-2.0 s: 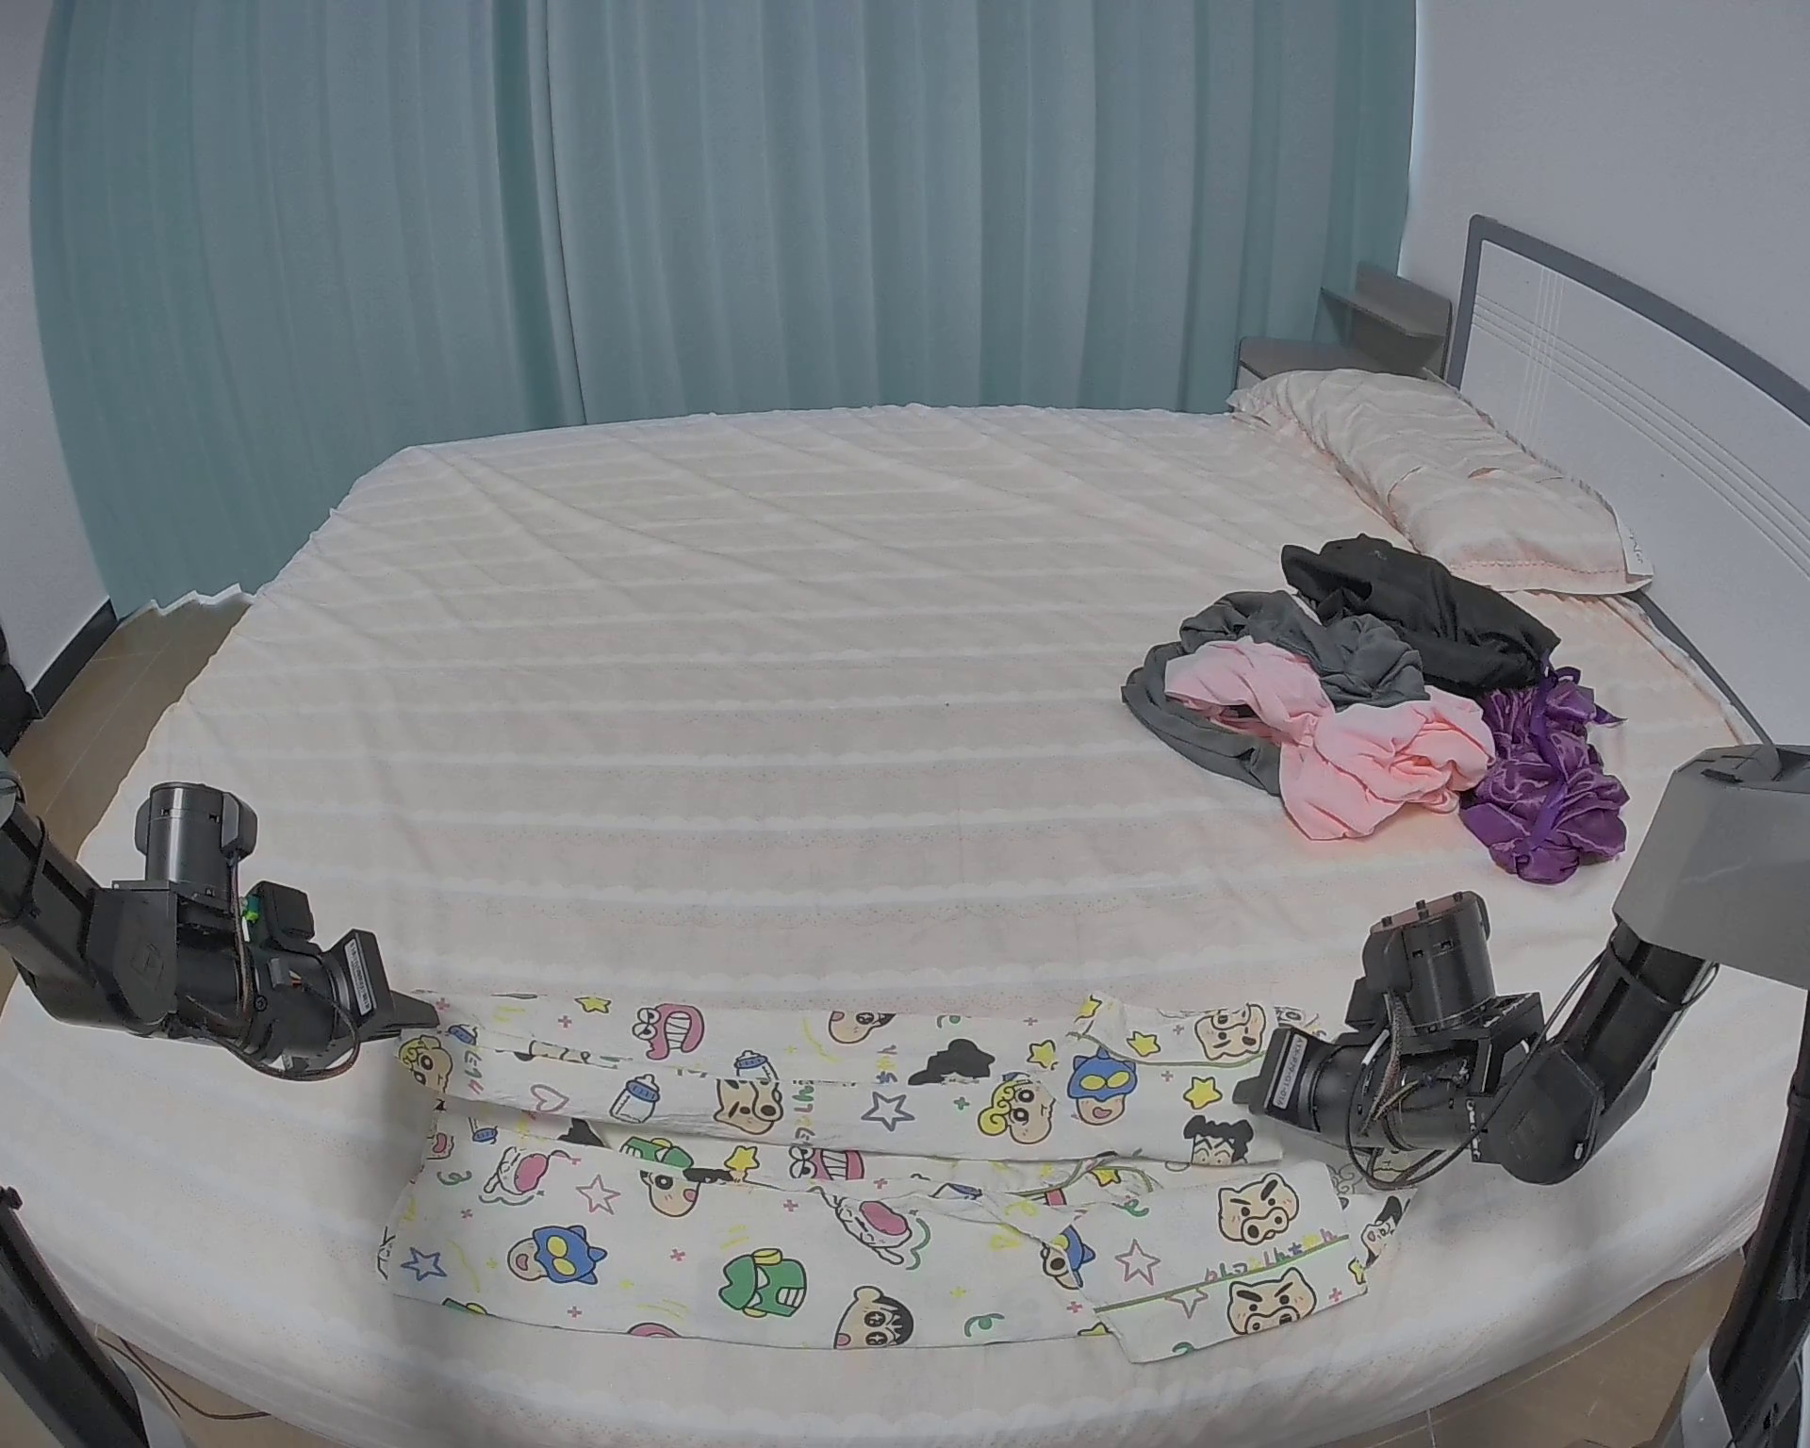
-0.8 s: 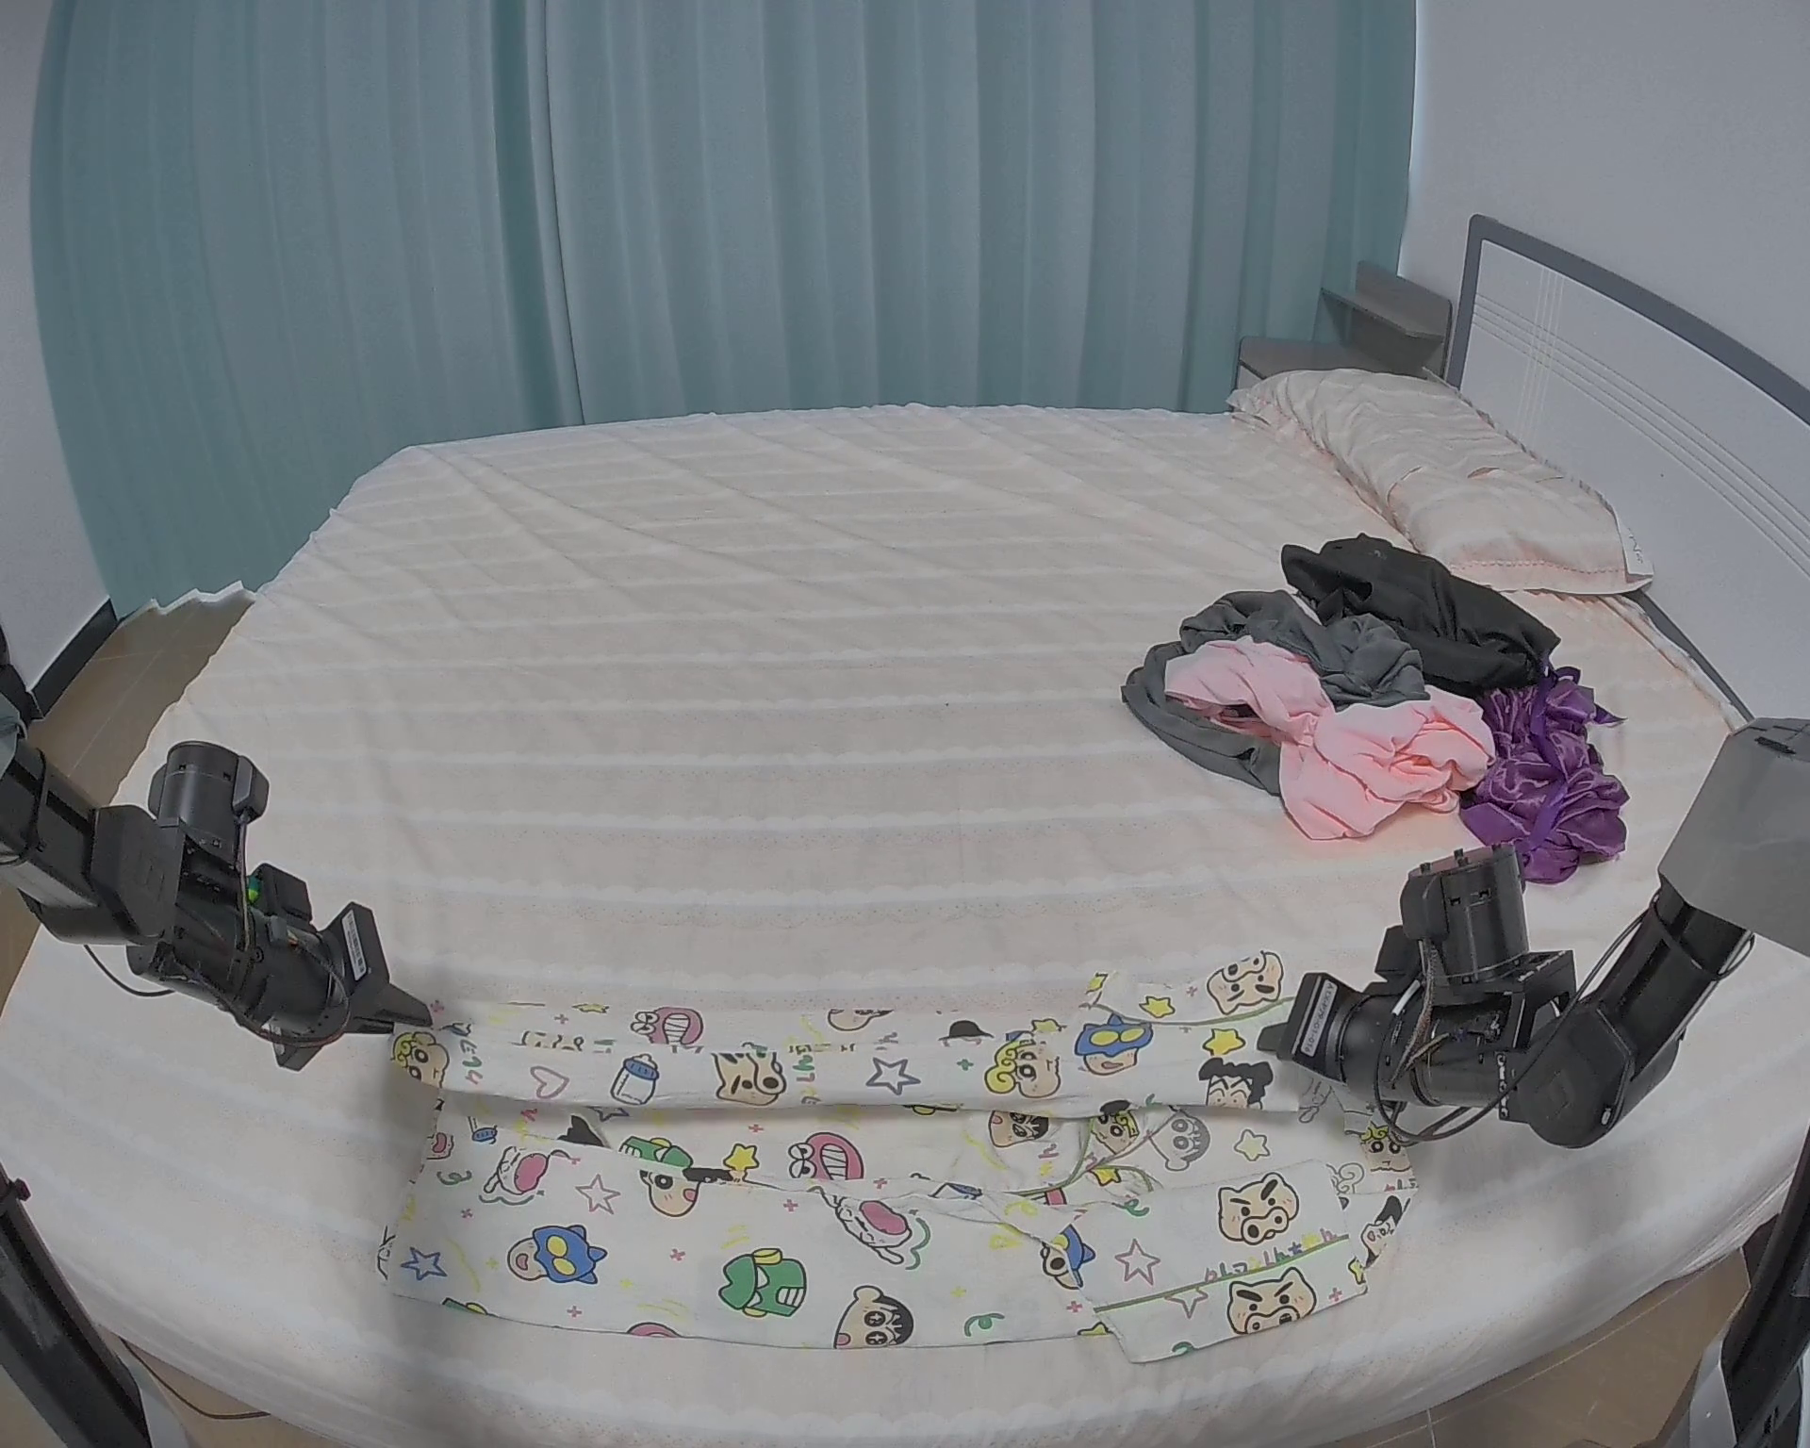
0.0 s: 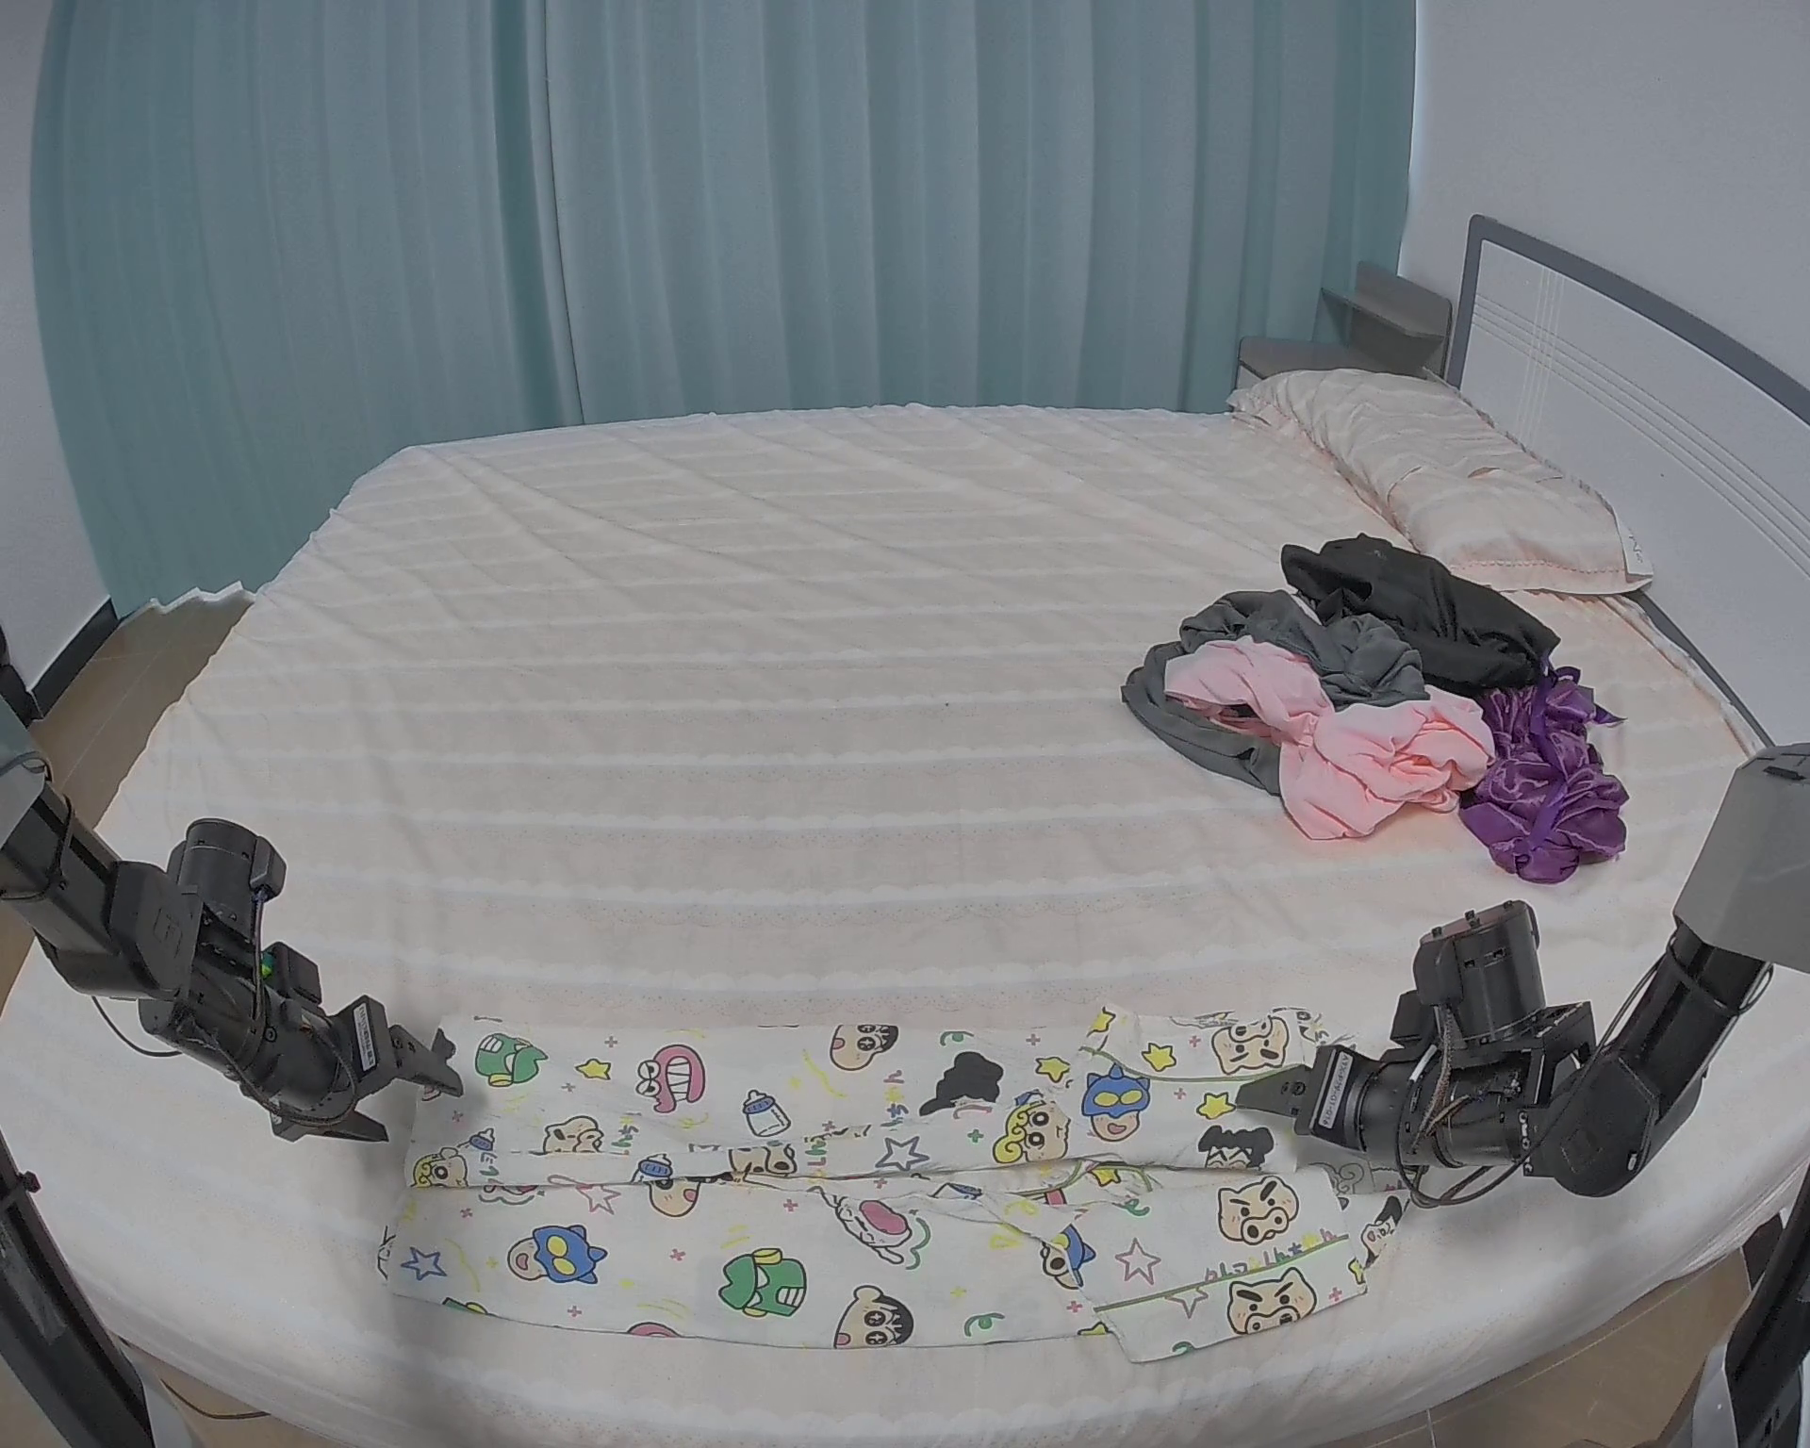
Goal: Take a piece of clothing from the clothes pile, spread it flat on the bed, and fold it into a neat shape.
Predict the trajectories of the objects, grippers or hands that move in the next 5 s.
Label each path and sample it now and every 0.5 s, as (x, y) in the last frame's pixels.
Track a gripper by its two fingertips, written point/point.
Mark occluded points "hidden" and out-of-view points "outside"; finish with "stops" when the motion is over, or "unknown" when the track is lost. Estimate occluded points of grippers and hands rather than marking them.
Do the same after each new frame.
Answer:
white cartoon-print shirt: (885, 1182) (885, 1182) (885, 1182) (885, 1182) (885, 1182) (885, 1182) (872, 1179) (818, 1170) (707, 1154) (749, 1164) (792, 1175)
robot's left gripper: (384, 1131)/(455, 1090) (360, 1133)/(450, 1073) (396, 1155)/(493, 1105) (407, 1168)/(505, 1124) (422, 1164)/(522, 1123) (473, 1161)/(506, 1148) (463, 1132)/(470, 1129) (378, 1091)/(385, 1087) (242, 1025)/(248, 1020) (248, 994)/(255, 990) (523, 1006)/(534, 1002)
robot's right gripper: (1246, 1094)/(1322, 1125) (1272, 1088)/(1370, 1137) (1281, 1099)/(1376, 1154) (1285, 1113)/(1379, 1168) (1289, 1130)/(1383, 1183) stops

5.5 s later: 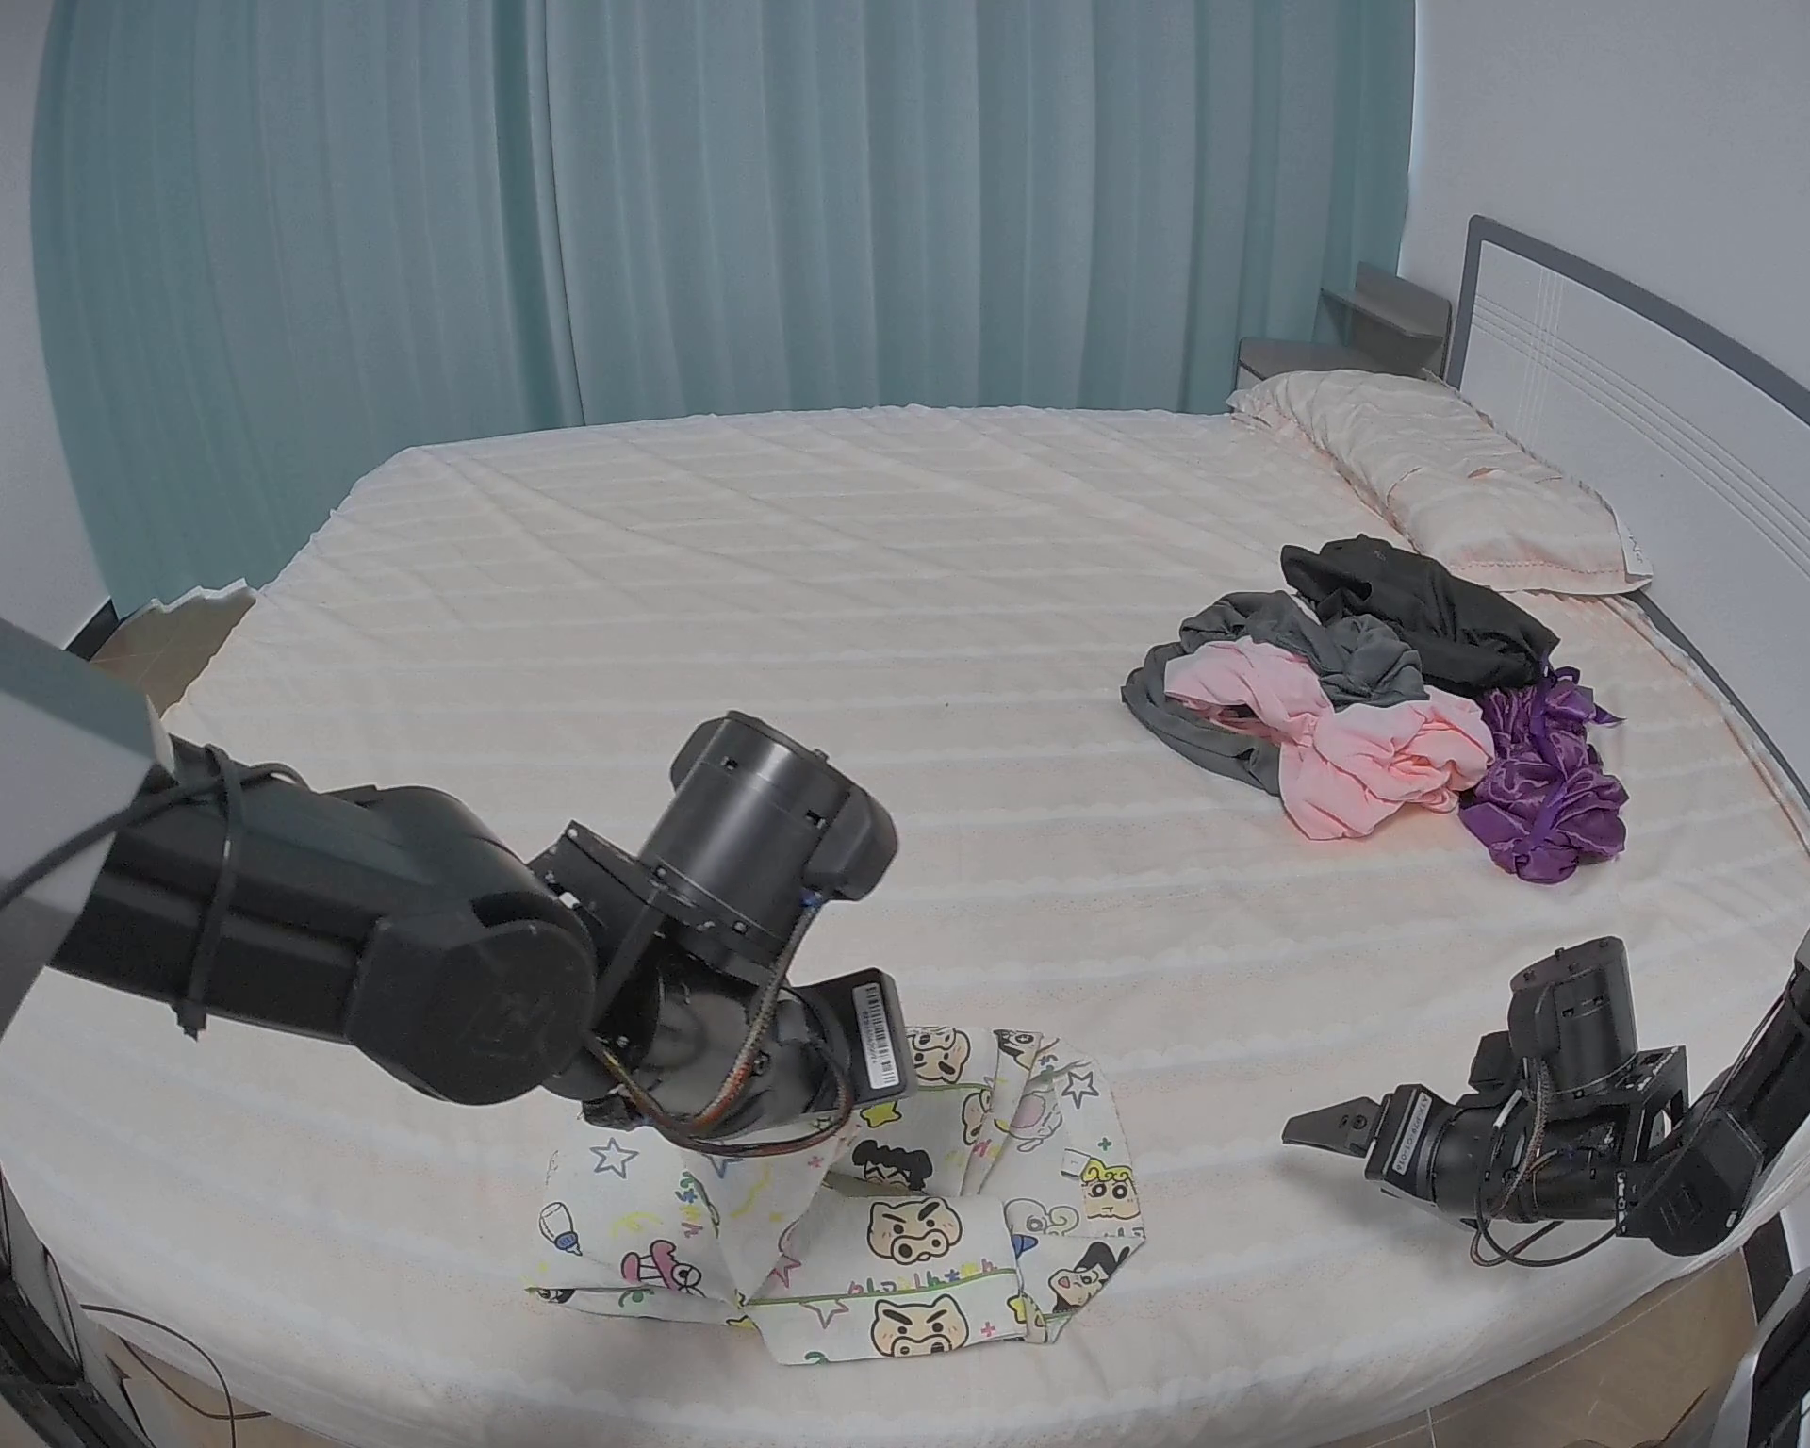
white cartoon-print shirt: (834, 1185) (849, 1188) (851, 1188) (850, 1173) (857, 1133) (863, 1133) (893, 1144) (912, 1150) (925, 1149) stops
robot's left gripper: (842, 1079)/(856, 1076) (941, 1070)/(996, 1052) (915, 1087)/(1095, 1014) (718, 1153)/(869, 1068) (604, 1188)/(720, 1085) (581, 1171)/(677, 1049) (566, 1164)/(657, 1039) stops
robot's right gripper: (1291, 1128)/(1386, 1181) (1288, 1132)/(1383, 1183) (1287, 1132)/(1382, 1184) (1260, 1110)/(1356, 1160) (1087, 1158)/(1201, 1191) (1029, 1204)/(1146, 1237) (1030, 1206)/(1147, 1239) (1131, 1255)/(1138, 1256) (1179, 1248)/(1186, 1249) (1164, 1250)/(1247, 1255) (1113, 1024)/(1224, 1077)

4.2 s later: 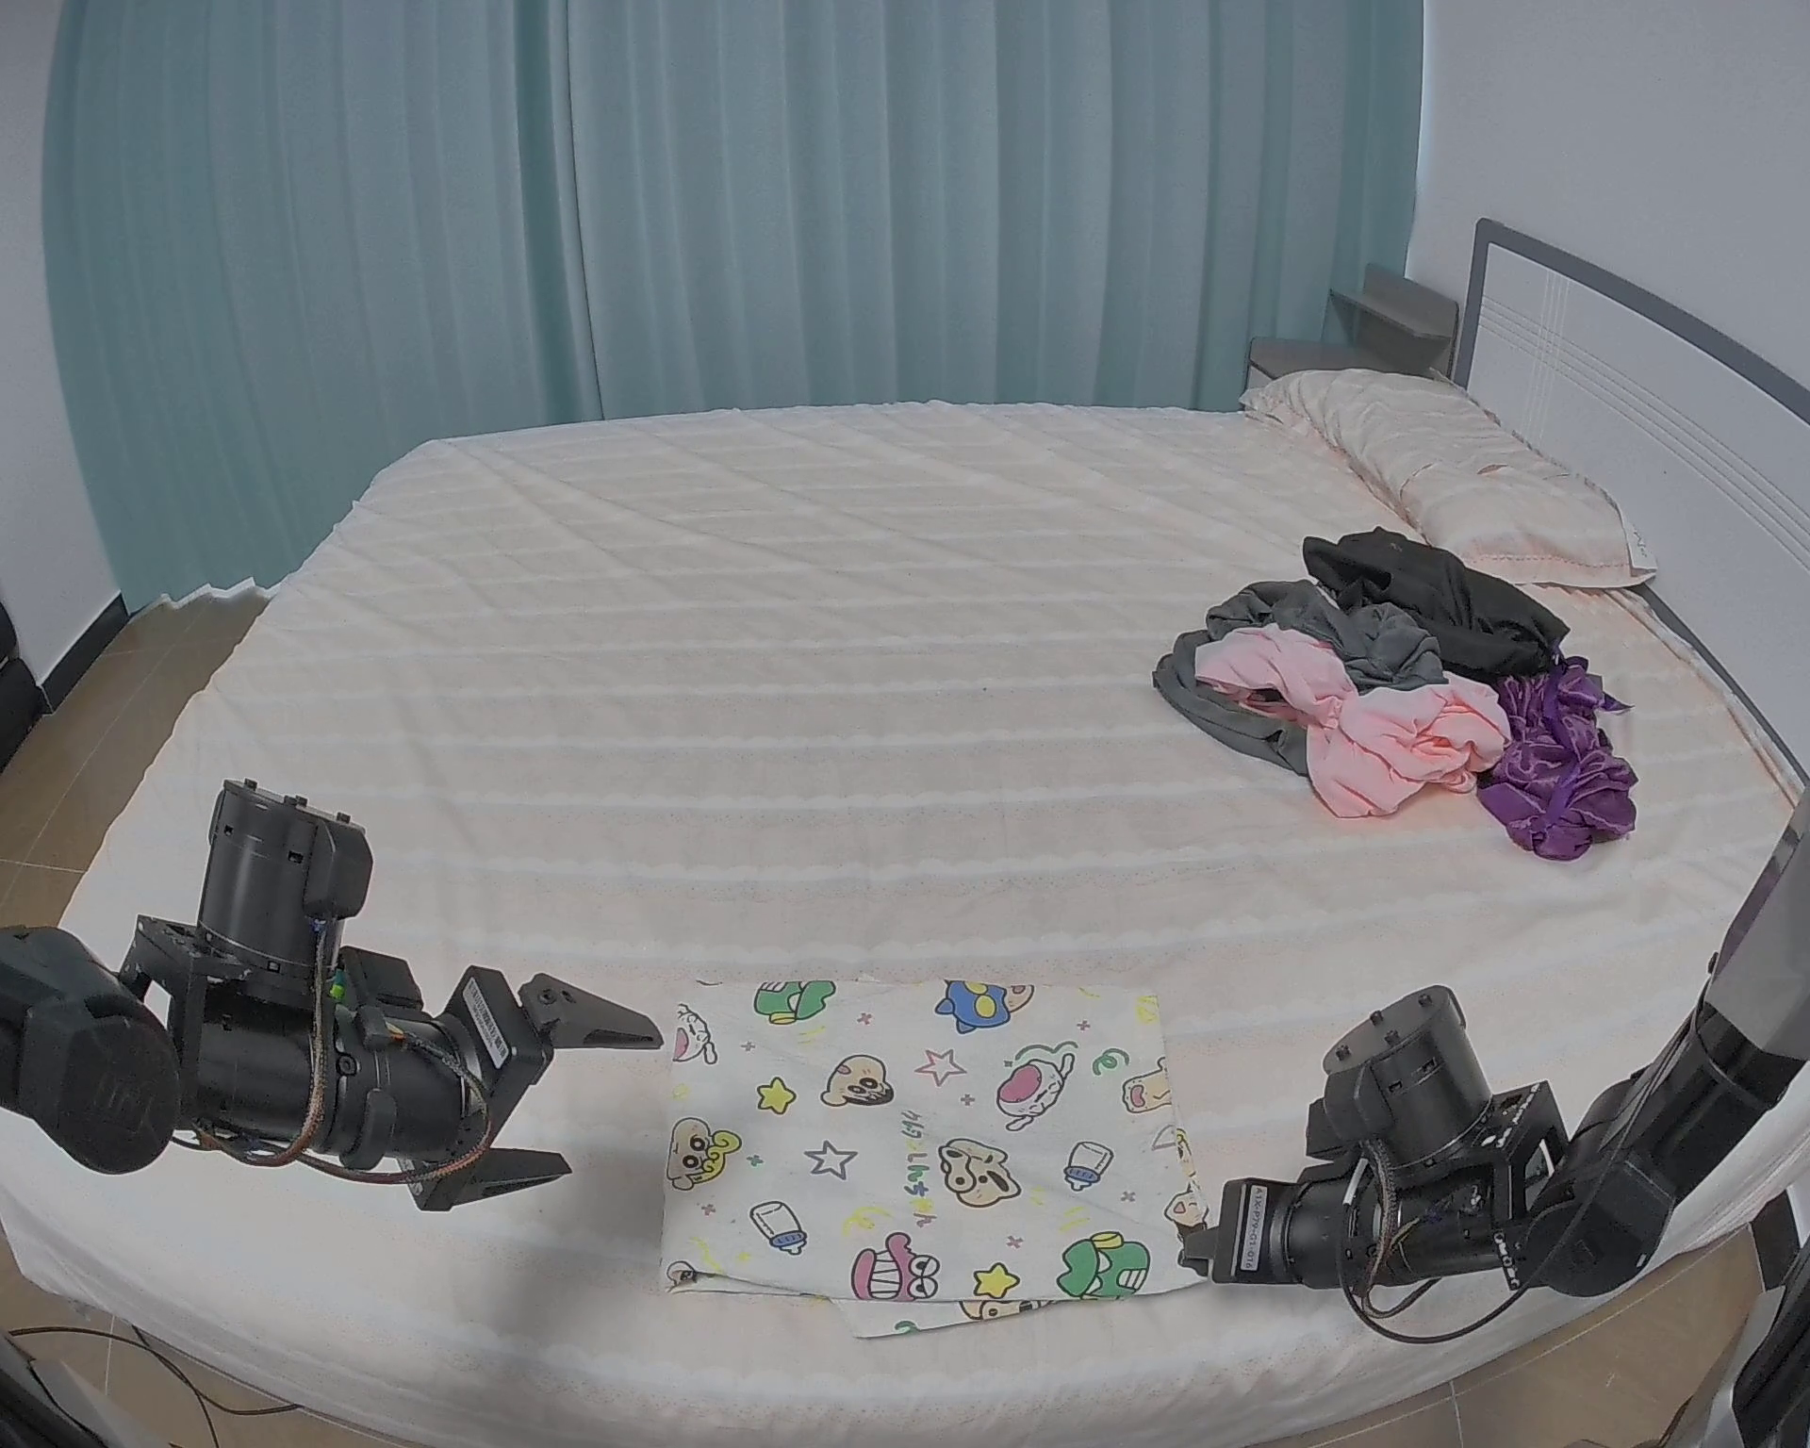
robot's left gripper: (563, 1163)/(655, 1039) (563, 1164)/(655, 1040) (564, 1166)/(656, 1042) (566, 1169)/(658, 1046) (568, 1175)/(661, 1053) (568, 1176)/(661, 1054) (570, 1177)/(664, 1057) (592, 1128)/(696, 1035) (625, 1123)/(736, 1061) (670, 1144)/(783, 1089) (740, 1131)/(755, 1123)
robot's right gripper: (1192, 1241)/(1199, 1242) (1146, 1182)/(1269, 1203) (1081, 976)/(1186, 1038) (1104, 972)/(1138, 995) (1148, 960)/(1153, 964) (1166, 957)/(1171, 961) (1142, 927)/(1213, 986) (1152, 983)/(1248, 1045) (1113, 1061)/(1217, 1104) (1074, 1100)/(1182, 1137) (1105, 1122)/(1114, 1126)

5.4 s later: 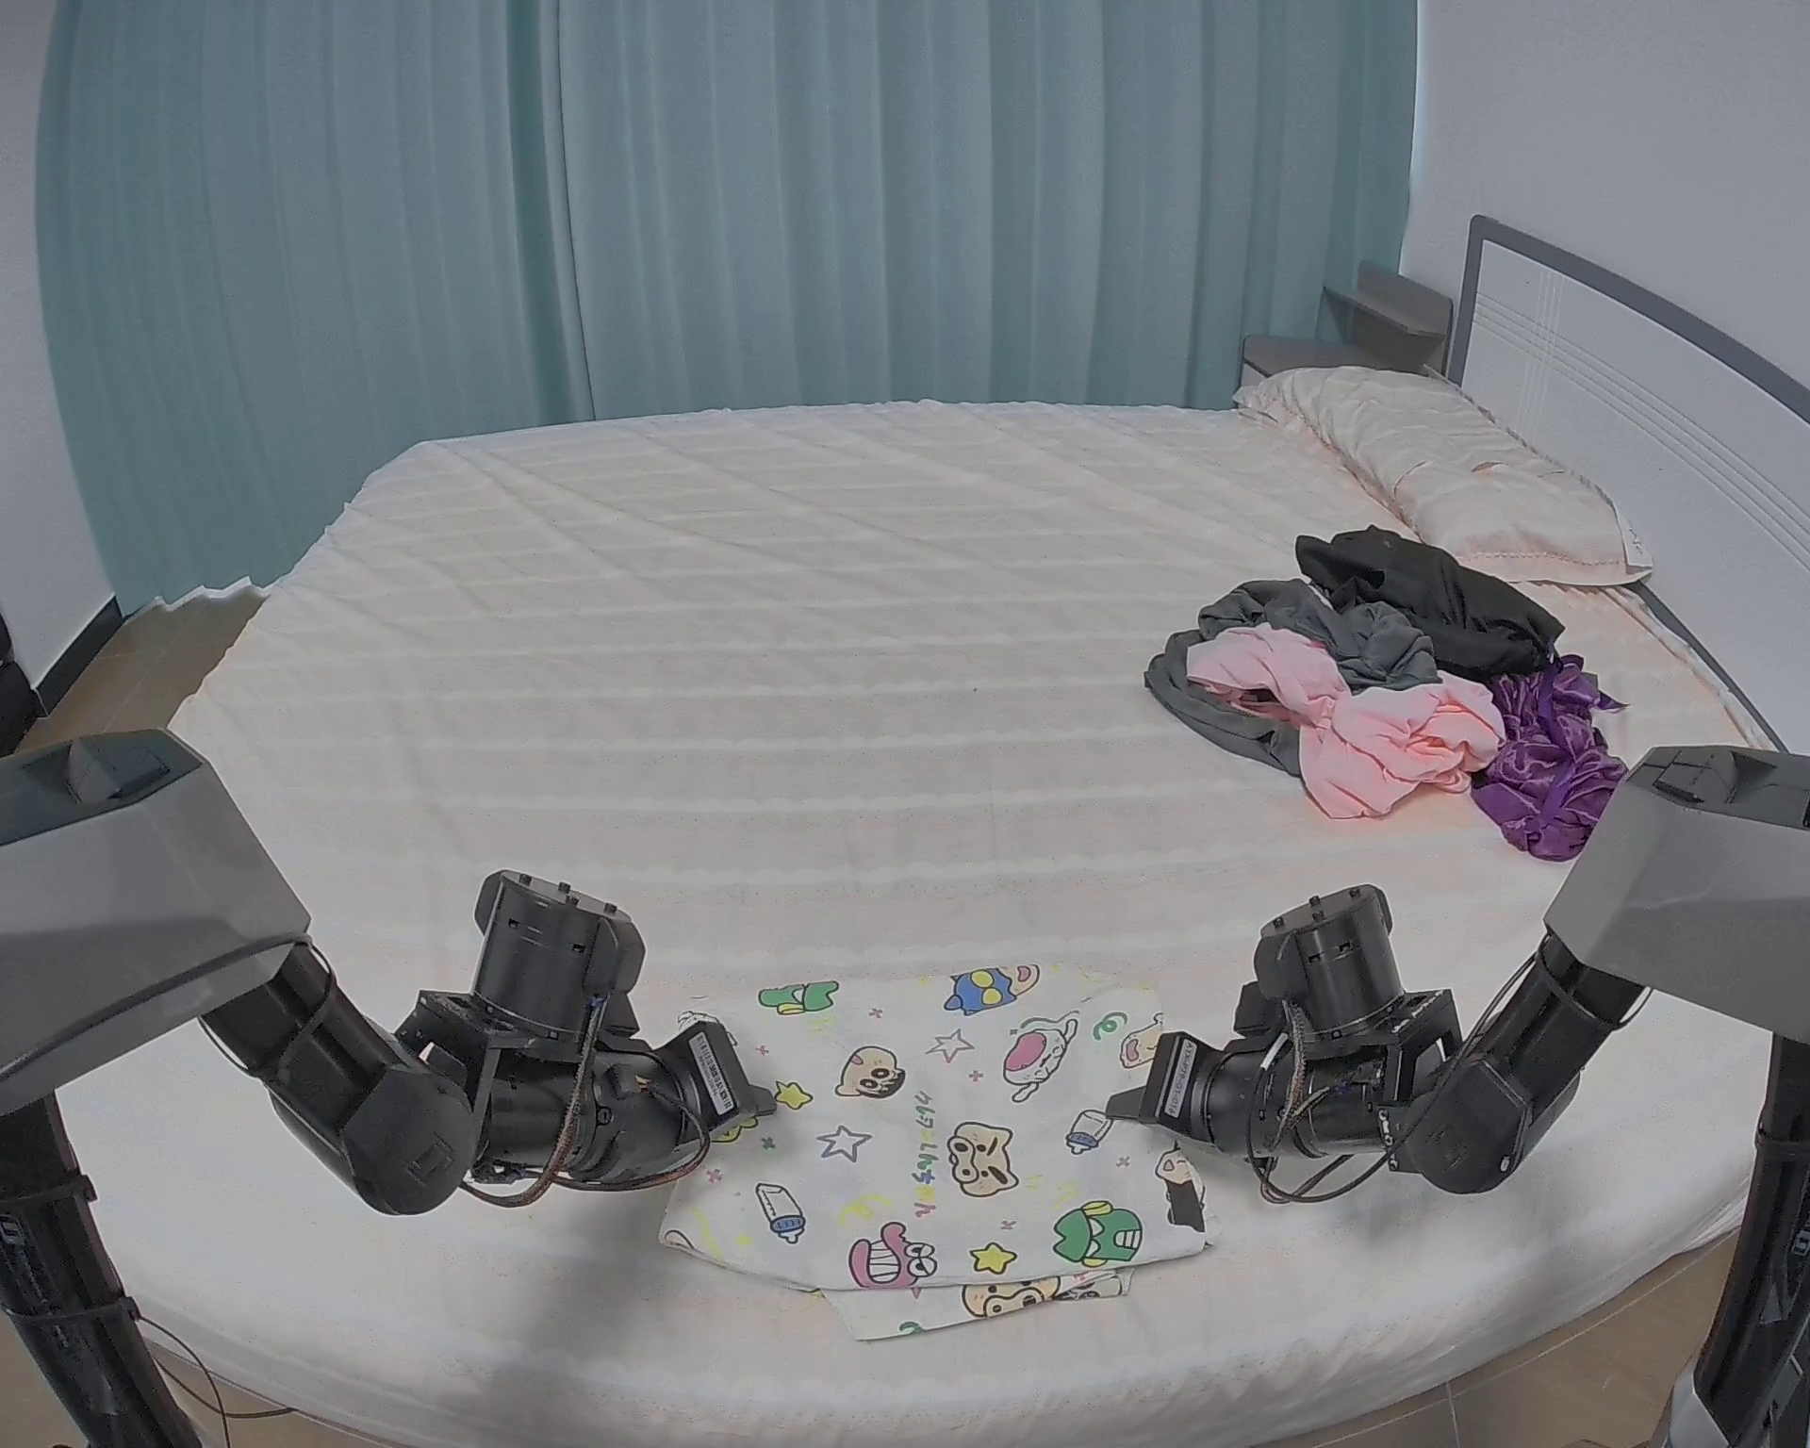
robot's left gripper: (752, 1112)/(767, 1103) (774, 1102)/(789, 1093) (782, 1100)/(798, 1091) (773, 1110)/(804, 1089) (651, 1161)/(768, 1088) (625, 1145)/(738, 1061) (629, 1135)/(743, 1051) (688, 1103)/(797, 1001) (728, 1152)/(838, 1058) (728, 1181)/(842, 1090) (662, 1172)/(766, 1074)
robot's right gripper: (1111, 1105)/(1119, 1108) (1121, 1085)/(1129, 1089) (1139, 1072)/(1147, 1077) (1142, 1070)/(1164, 1081) (1147, 1075)/(1249, 1124) (1151, 1189)/(1244, 1210) (1217, 1231)/(1223, 1232) (1168, 1220)/(1279, 1242) (1198, 1126)/(1301, 1162) (1164, 944)/(1257, 1005) (1092, 925)/(1187, 986)

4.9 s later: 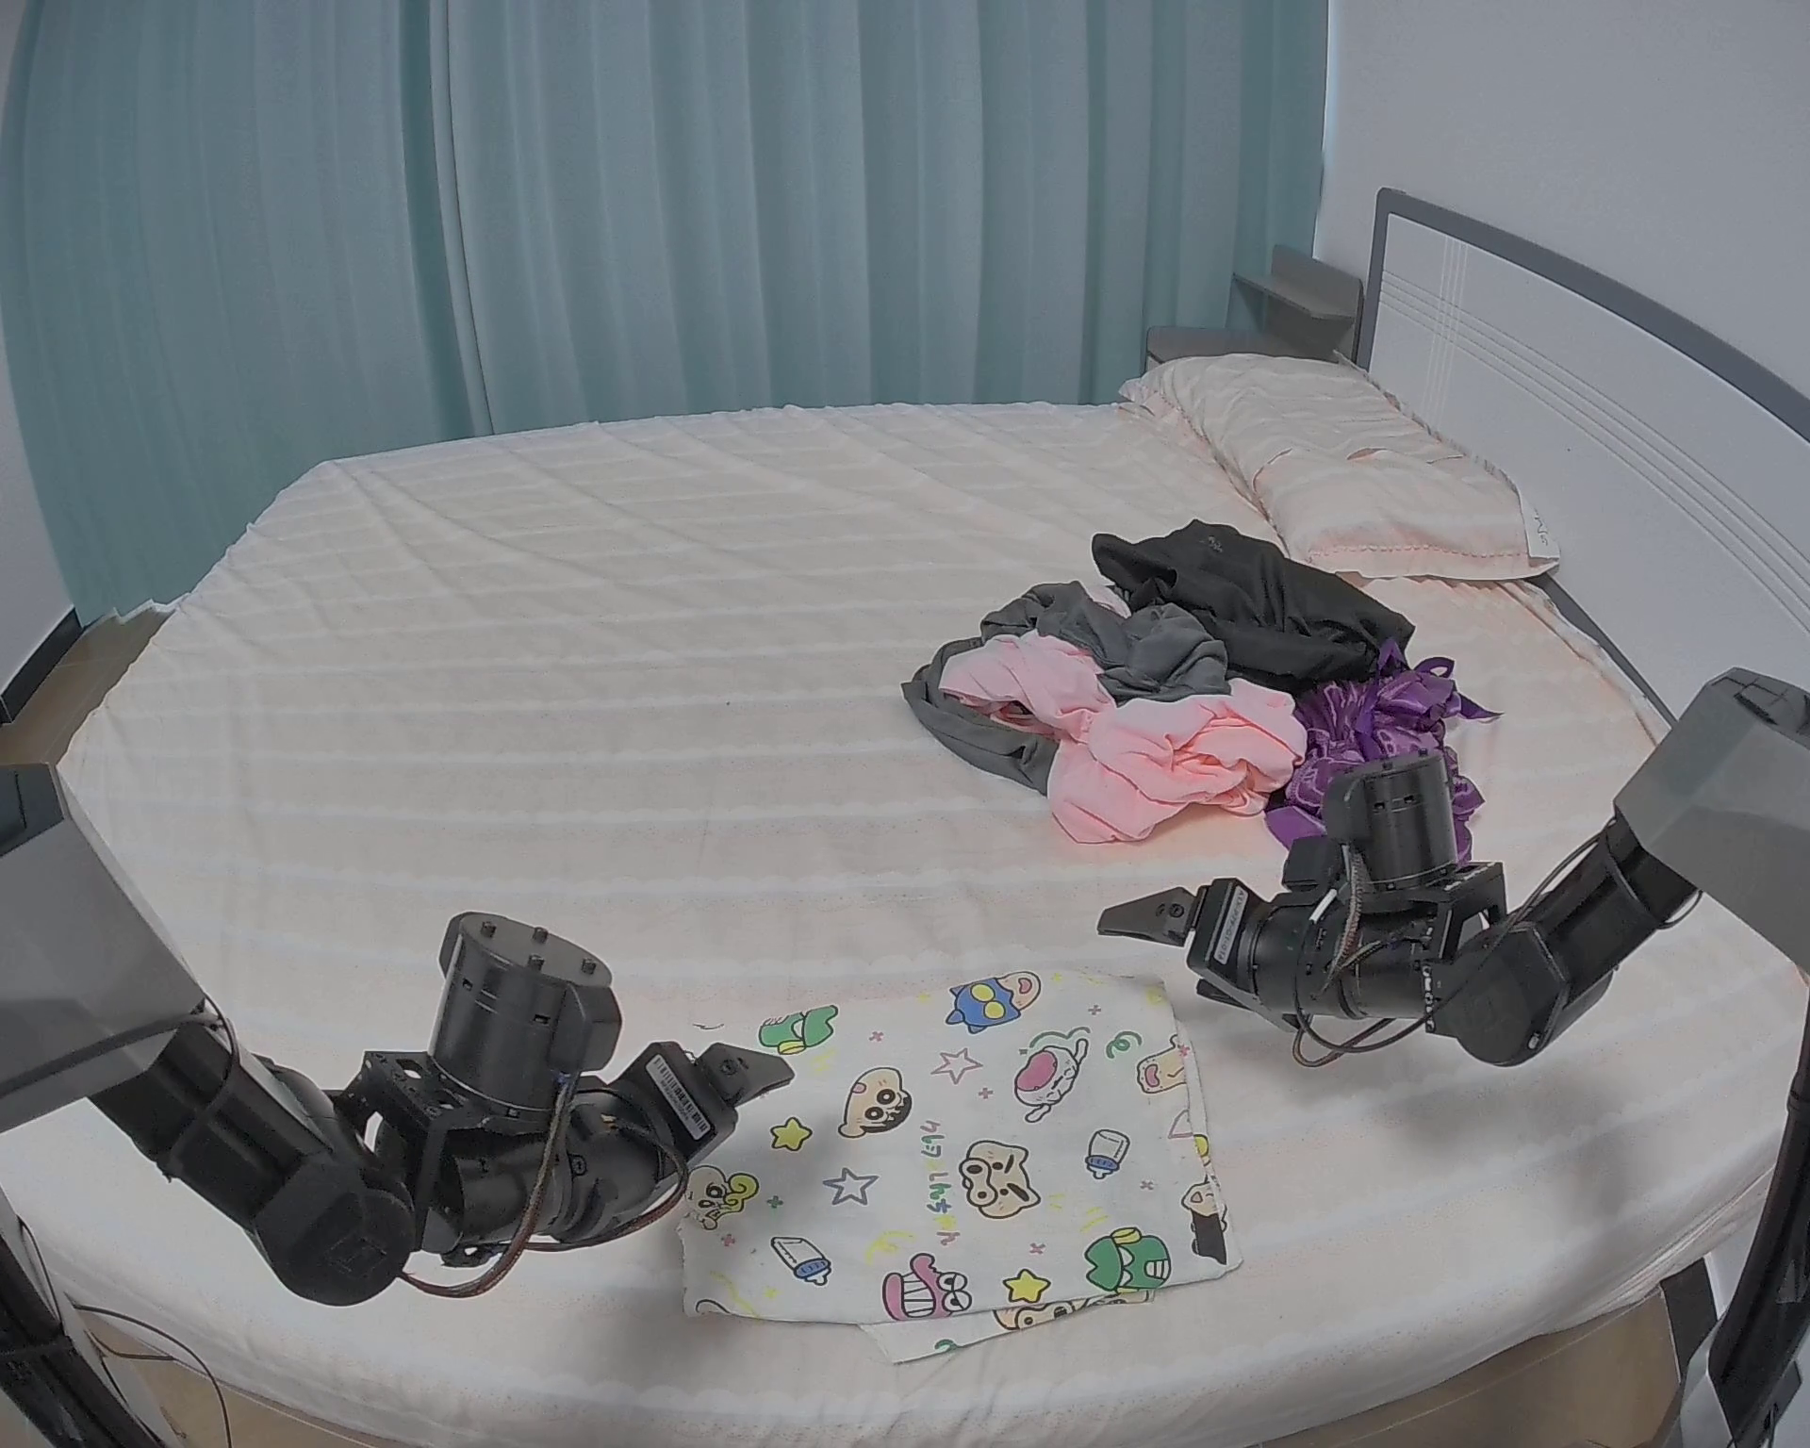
robot's left gripper: (676, 1173)/(784, 1075) (652, 1183)/(754, 1085) (660, 1202)/(764, 1106) (662, 1205)/(766, 1109) (619, 1142)/(720, 1041) (373, 966)/(473, 868) (95, 916)/(195, 843) outside/(71, 947) outside/(30, 1038) outside outside
robot's right gripper: (1107, 921)/(1201, 983) (1114, 953)/(1140, 969) (1154, 947)/(1159, 950) (1152, 935)/(1185, 959) (1201, 871)/(1289, 943) (1347, 802)/(1436, 870) (1531, 870)/(1616, 899) (1640, 1009)/(1714, 1001) (1685, 1138)/(1767, 1101) (1681, 1214)/(1781, 1158) (1701, 1218)/(1807, 1138)

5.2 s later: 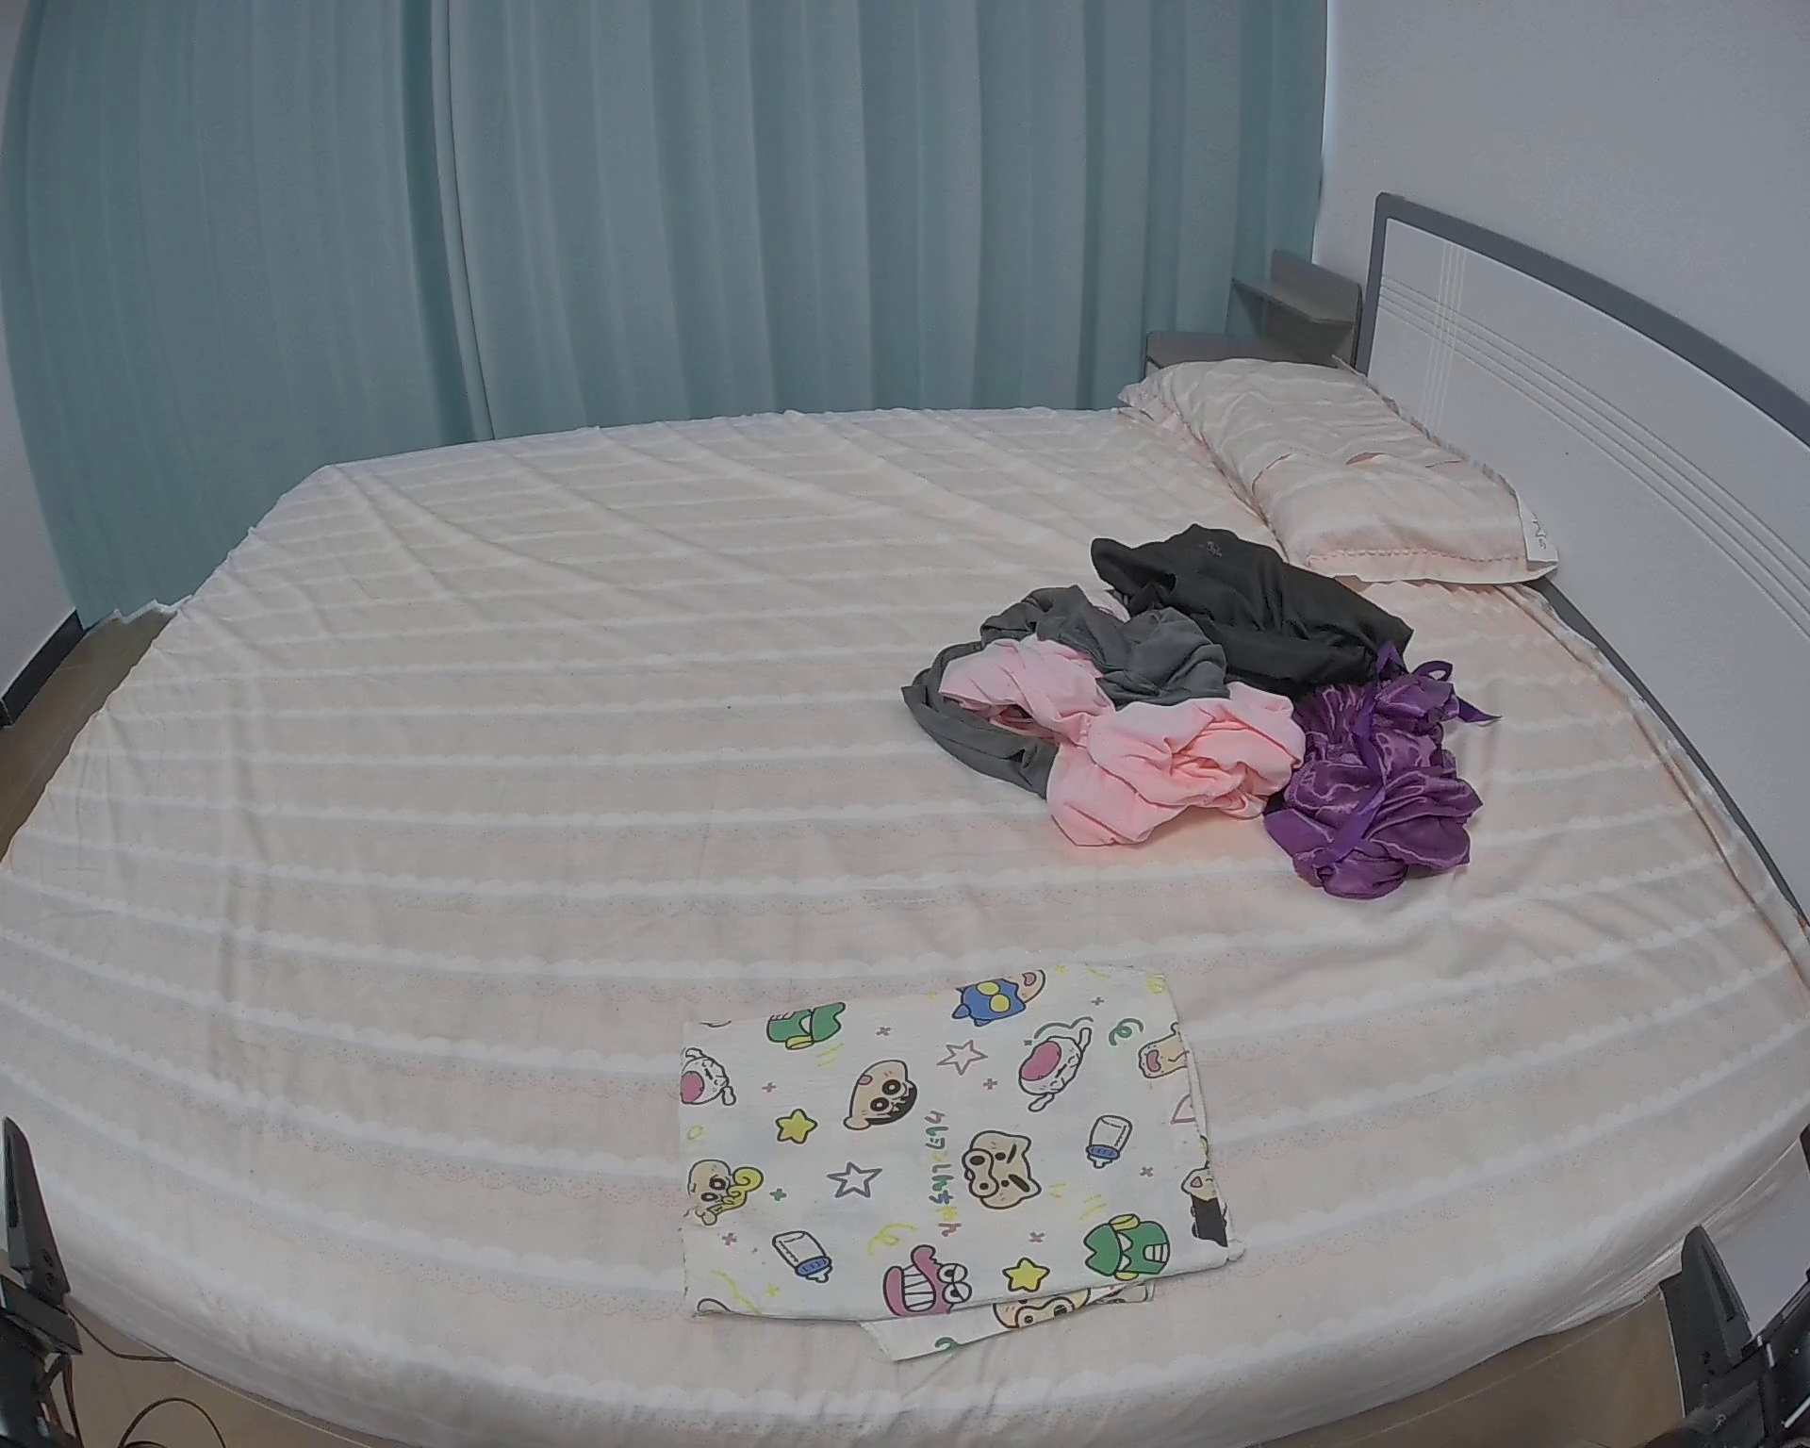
robot's left gripper: outside/(13, 1124) outside/(103, 1194) (69, 1184)/(191, 1255) (23, 1177)/(140, 1216) outside/(112, 1201) (57, 1197)/(175, 1243) (70, 1202)/(193, 1258) stops

